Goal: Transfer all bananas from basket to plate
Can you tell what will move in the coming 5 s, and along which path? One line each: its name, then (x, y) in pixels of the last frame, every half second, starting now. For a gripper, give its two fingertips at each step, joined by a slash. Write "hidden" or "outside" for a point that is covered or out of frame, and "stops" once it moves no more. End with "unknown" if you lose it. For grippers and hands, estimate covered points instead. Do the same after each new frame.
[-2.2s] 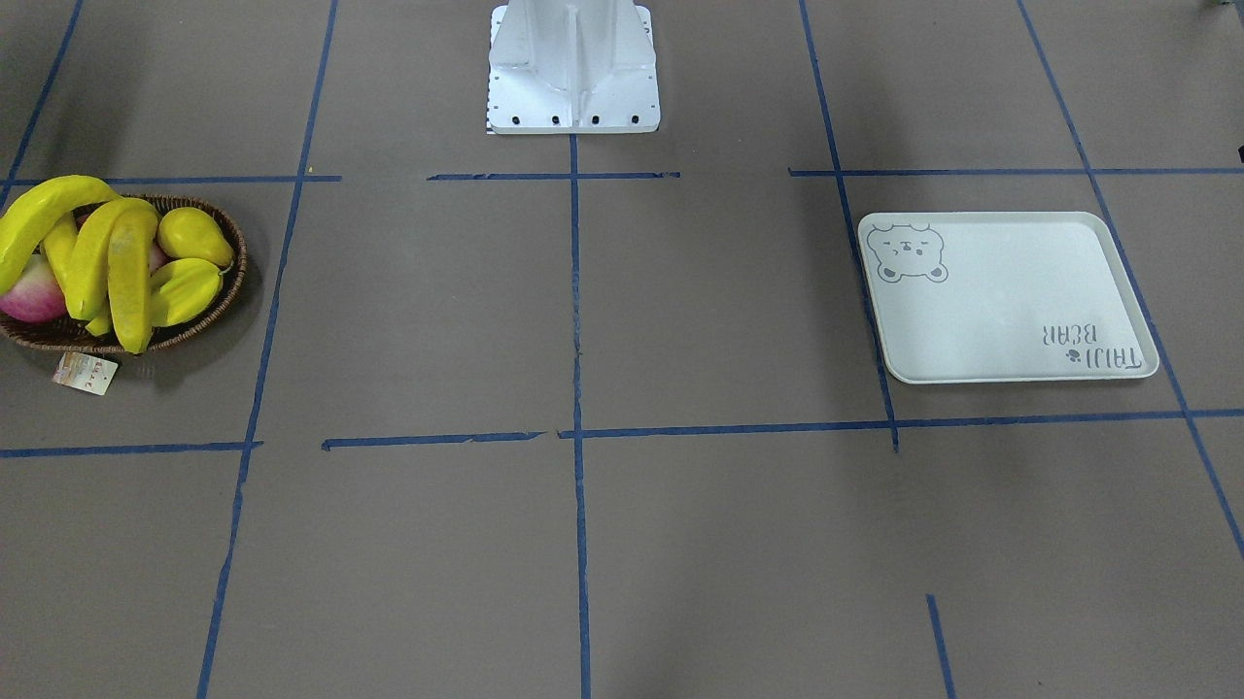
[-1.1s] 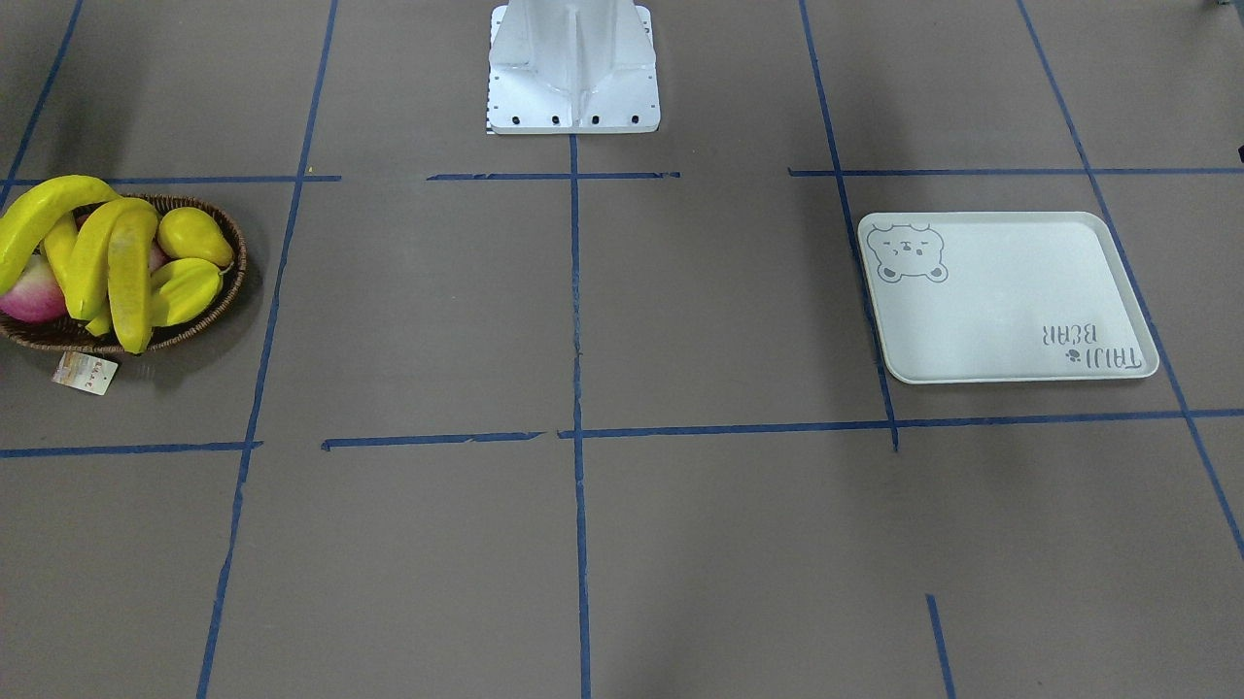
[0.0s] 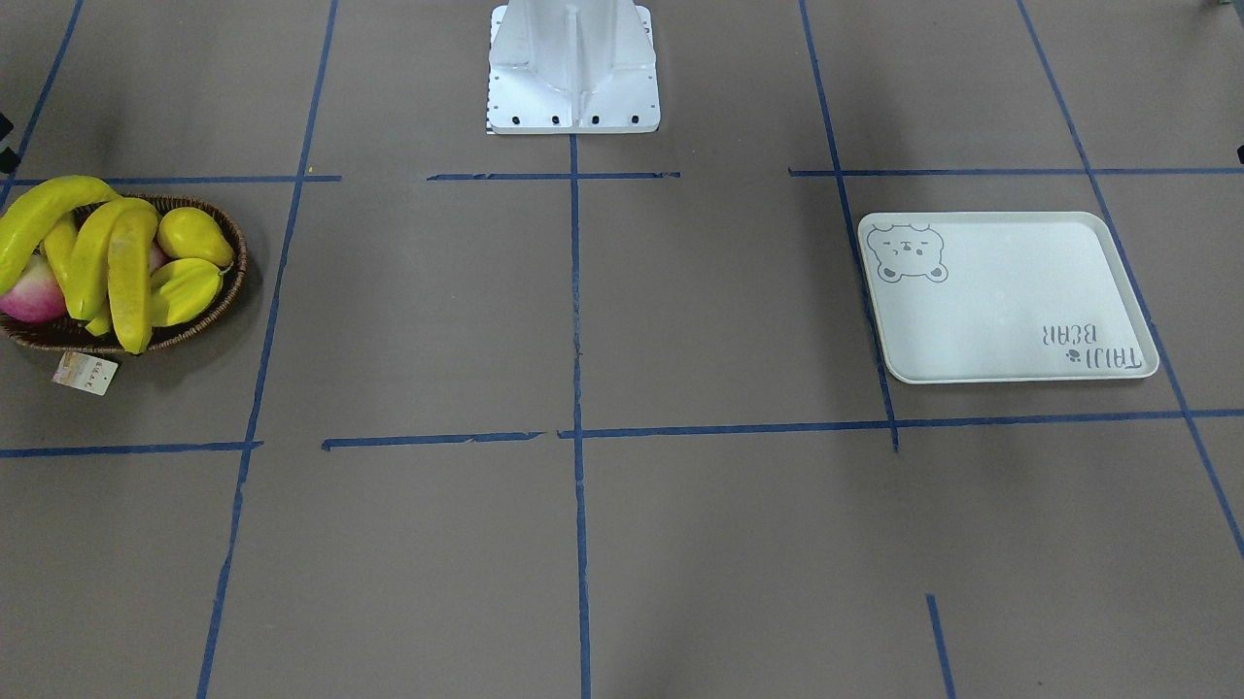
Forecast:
yellow banana: (35, 217) (35, 217) (35, 217) (33, 221) (30, 228) (48, 214) (81, 199) (185, 194) (323, 182) (451, 173) (548, 171)
robot's left gripper: outside/(1242, 157) outside/(1239, 158) outside/(1238, 158) outside/(1238, 158) outside/(1238, 158) outside/(1238, 158) outside/(1225, 162) outside/(1226, 205) (1232, 254)/(1152, 230) (1046, 279)/(977, 264) (853, 259)/(790, 247)
robot's right gripper: (16, 171)/outside (81, 199)/(16, 179) (100, 212)/(37, 187) (91, 210)/(29, 185) (84, 210)/(52, 197) (97, 195)/(71, 187) (163, 156)/(139, 153) (270, 145)/(247, 149) (367, 131)/(347, 140) (485, 131)/(465, 142) (574, 126)/(554, 139)

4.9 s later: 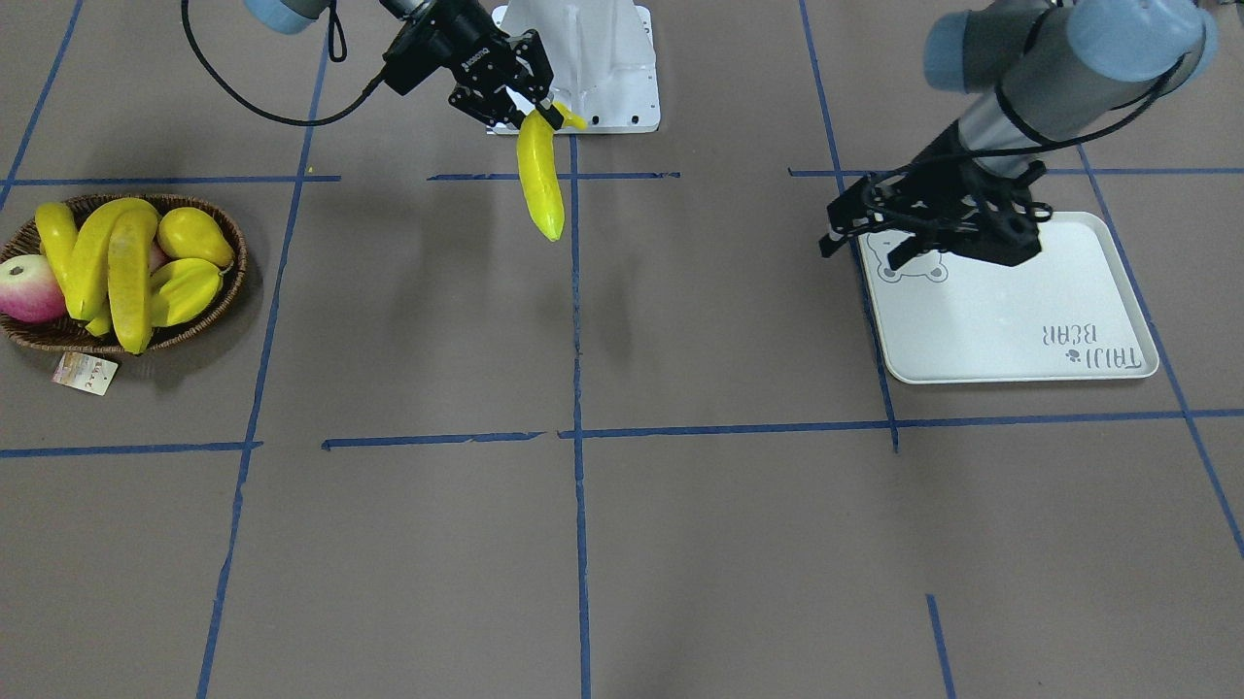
yellow banana: (540, 169) (581, 178) (609, 185) (609, 185) (610, 186) (621, 192) (643, 203) (664, 213) (811, 244) (960, 275) (1060, 291)
robot's left gripper: (889, 266)/(826, 254) (741, 228)/(676, 216) (659, 209)/(594, 198) (638, 209)/(581, 202) (624, 211)/(587, 207) (617, 209)/(593, 207) (625, 211)/(602, 208) (713, 262)/(692, 264) (859, 304)/(839, 311) (1008, 310)/(990, 320) (1100, 311)/(1083, 325)
robot's right gripper: (561, 126)/(541, 138) (611, 136)/(590, 149) (628, 136)/(607, 149) (629, 135)/(608, 149) (629, 136)/(608, 149) (629, 137)/(607, 152) (636, 122)/(582, 157) (588, 112)/(531, 143) (501, 159)/(437, 172) (387, 192)/(316, 200) (268, 205)/(190, 216)

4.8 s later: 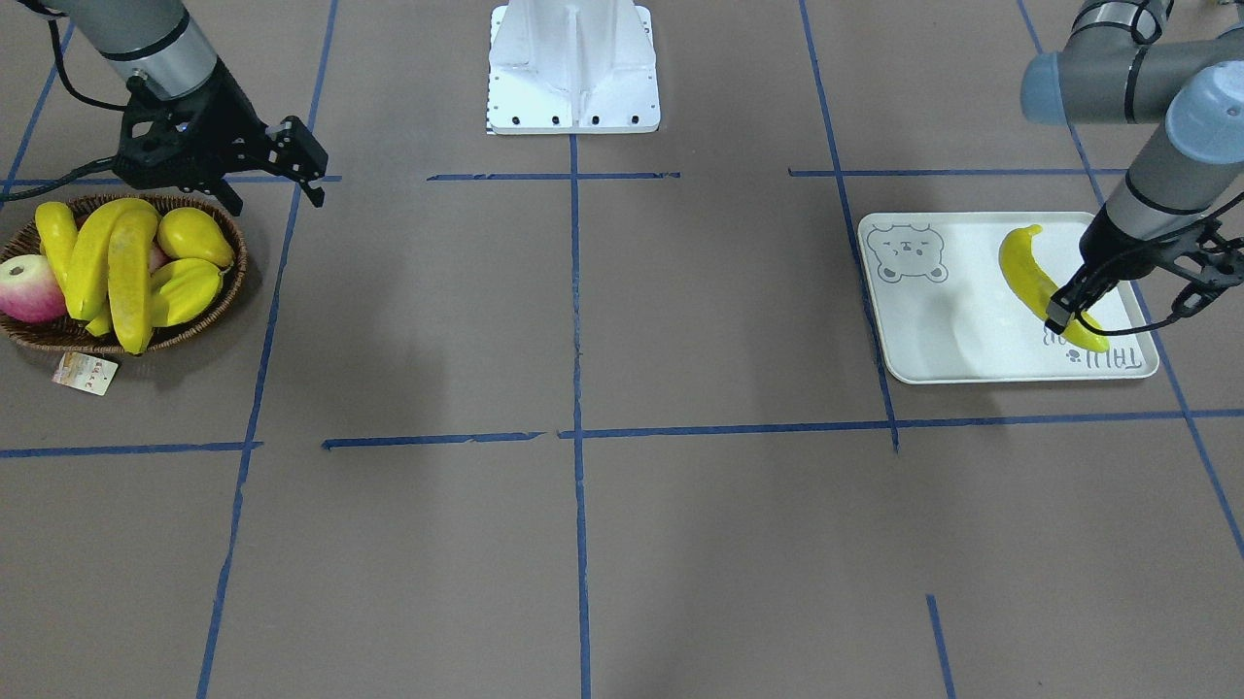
yellow banana: (1040, 291) (1083, 290) (1112, 291) (1111, 294) stops
robot's left gripper: (1066, 314)/(1049, 327) (1131, 307)/(1114, 320) (1139, 311)/(1122, 323) (1146, 306)/(1120, 324) (1140, 289)/(1093, 316) (1113, 279)/(1064, 300) stops
robot's right gripper: (321, 201)/(247, 210) (233, 206)/(153, 219) (224, 206)/(145, 219) (223, 206)/(144, 219) (207, 206)/(127, 218) (148, 210)/(69, 223) (166, 216)/(90, 226) (179, 223)/(111, 230) (174, 228)/(112, 232) (174, 229)/(121, 232) (164, 231)/(130, 233)

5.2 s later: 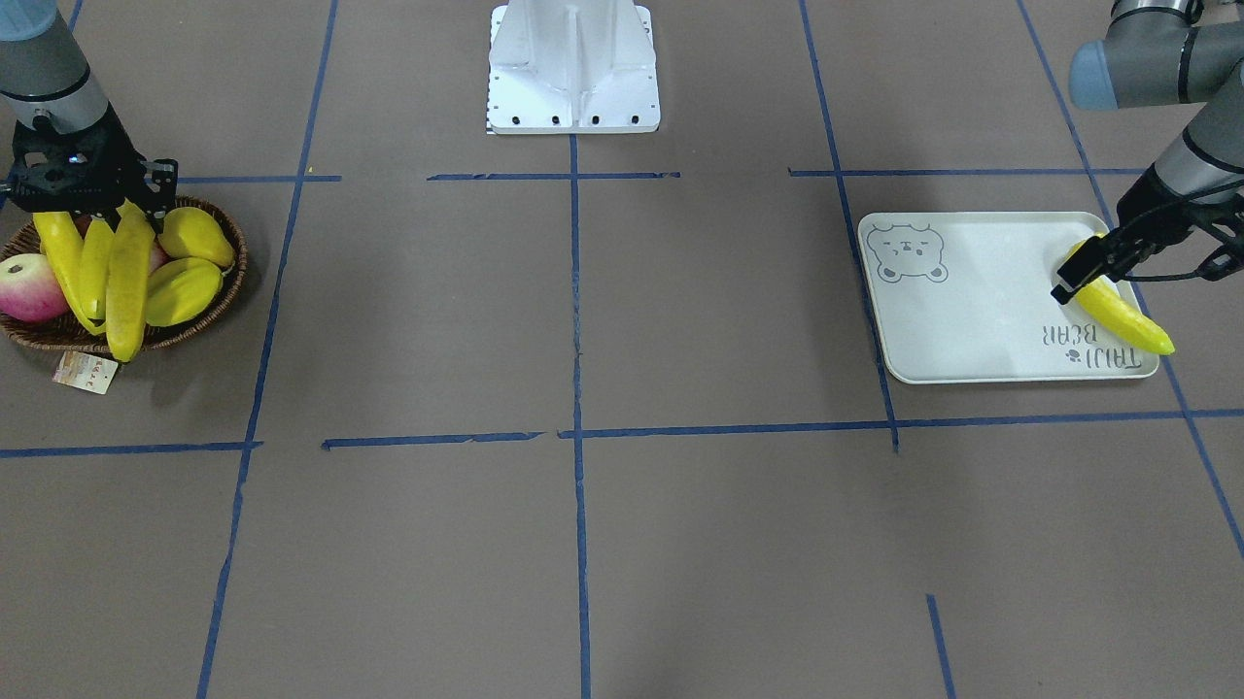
darker yellow banana: (128, 282) (174, 271) (220, 261) (277, 247) (382, 221) (486, 195) (534, 182) (554, 175) (554, 175) (567, 182) (608, 205)
robot's left gripper: (1106, 278)/(1057, 299) (1104, 279)/(1055, 300) (1082, 288)/(1031, 303) (975, 287)/(926, 296) (806, 254)/(756, 257) (705, 213)/(654, 212) (632, 193)/(577, 188) (594, 184)/(538, 179) (569, 193)/(520, 191) (549, 195)/(528, 194) (555, 193)/(534, 193)
robot's right gripper: (161, 230)/(127, 232) (164, 212)/(129, 215) (220, 202)/(187, 209) (315, 184)/(286, 194) (419, 158)/(396, 173) (524, 132)/(504, 149) (576, 108)/(557, 126) (580, 107)/(561, 125) (580, 107)/(561, 126) (580, 107)/(562, 125) (591, 93)/(551, 133)

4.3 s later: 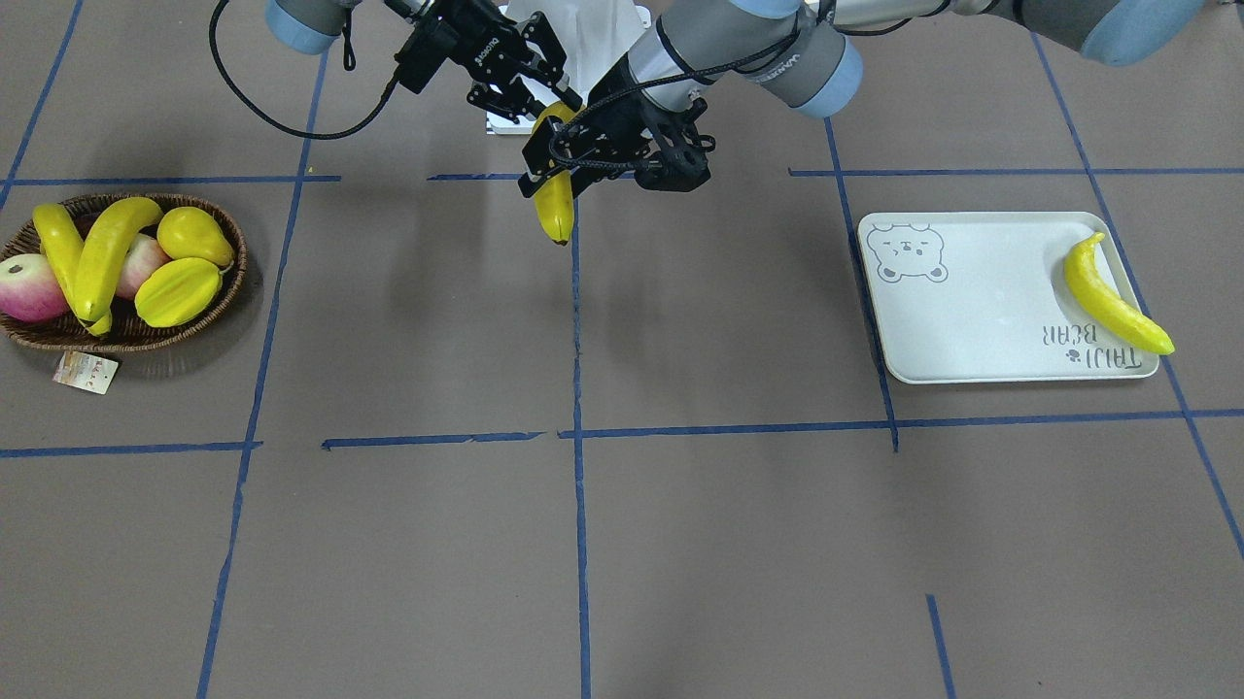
darker yellow banana: (554, 175) (596, 198) (637, 220) (694, 238) (812, 235) (931, 231) (1019, 241) (1052, 271) (1068, 300) (1074, 309) (1081, 318)
robot's left gripper: (555, 195)/(525, 194) (552, 191)/(530, 191) (590, 221)/(570, 223) (703, 273)/(684, 280) (835, 261)/(815, 273) (955, 260)/(934, 271) (1050, 263)/(1031, 276) (1076, 300)/(1065, 316) (1098, 328)/(1090, 344) (1110, 339)/(1103, 355) (1133, 334)/(1115, 364)
robot's right gripper: (580, 107)/(561, 125) (590, 97)/(558, 129) (585, 100)/(537, 142) (559, 110)/(504, 143) (483, 160)/(418, 175) (391, 190)/(315, 201) (304, 195)/(222, 208) (280, 194)/(196, 208) (280, 192)/(196, 205) (280, 191)/(196, 205) (270, 185)/(185, 198)

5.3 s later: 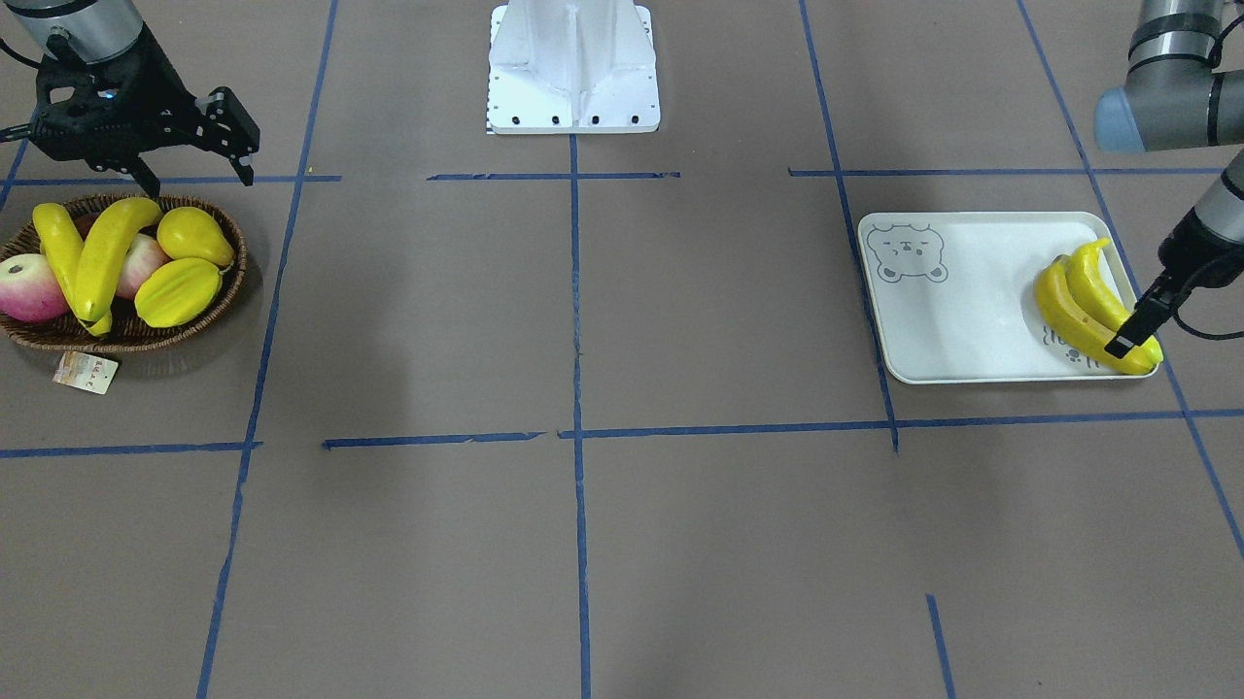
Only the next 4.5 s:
yellow banana: (107, 250) (107, 250) (107, 250) (107, 250) (107, 250) (107, 250) (114, 254) (127, 242) (142, 227) (186, 233)
robot's left gripper: (1140, 318)/(1112, 353) (1057, 278)/(1018, 301) (986, 258)/(941, 273) (976, 255)/(930, 270) (975, 255)/(929, 270) (975, 255)/(929, 270) (975, 255)/(929, 269) (973, 255)/(926, 270) (946, 258)/(896, 268) (905, 257)/(853, 261)
robot's right gripper: (247, 180)/(161, 192) (199, 169)/(111, 178) (161, 184)/(78, 191) (159, 217)/(80, 216) (154, 221)/(75, 216) (158, 224)/(90, 220) (145, 228)/(113, 226) (158, 213)/(126, 213) (179, 196)/(148, 199) (224, 202)/(201, 209)

